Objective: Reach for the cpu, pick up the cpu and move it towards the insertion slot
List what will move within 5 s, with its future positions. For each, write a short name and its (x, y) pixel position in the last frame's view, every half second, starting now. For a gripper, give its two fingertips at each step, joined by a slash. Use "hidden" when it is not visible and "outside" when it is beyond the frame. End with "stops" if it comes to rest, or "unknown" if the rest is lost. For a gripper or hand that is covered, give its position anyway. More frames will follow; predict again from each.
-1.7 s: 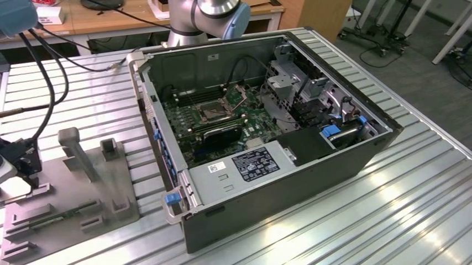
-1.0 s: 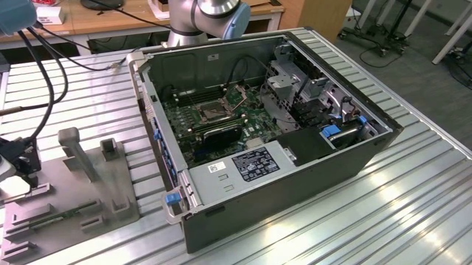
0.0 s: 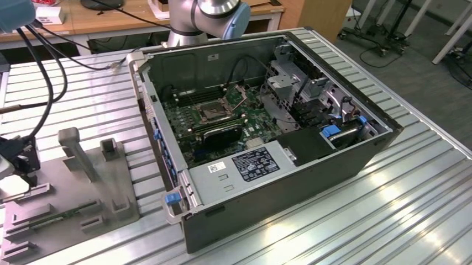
silver square cpu: (13, 185) (11, 184) (11, 183) (10, 182) (9, 182) (8, 181) (8, 181) (7, 180) stops
gripper: (34, 182)/(3, 192) (34, 181)/(2, 191) (33, 181)/(1, 191) (32, 180)/(1, 190) (32, 180)/outside (31, 179)/outside (30, 178)/outside (30, 177)/outside stops

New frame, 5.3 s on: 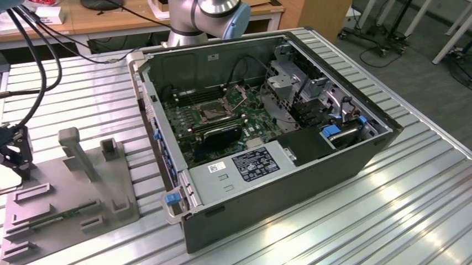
silver square cpu: (4, 177) (3, 176) (3, 176) (2, 175) (2, 174) (1, 173) (1, 172) stops
gripper: (27, 175)/outside (27, 175)/outside (26, 174)/outside (26, 174)/outside (25, 173)/outside (24, 172)/outside (23, 171)/outside (21, 170)/outside (20, 169)/outside stops

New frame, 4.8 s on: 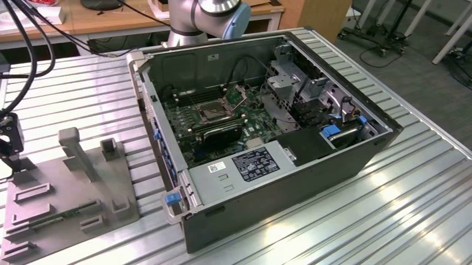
gripper: (19, 167)/outside (18, 166)/outside (17, 165)/outside (15, 164)/outside (15, 163)/outside (14, 162)/outside (13, 161)/outside (12, 160)/outside (11, 159)/outside stops

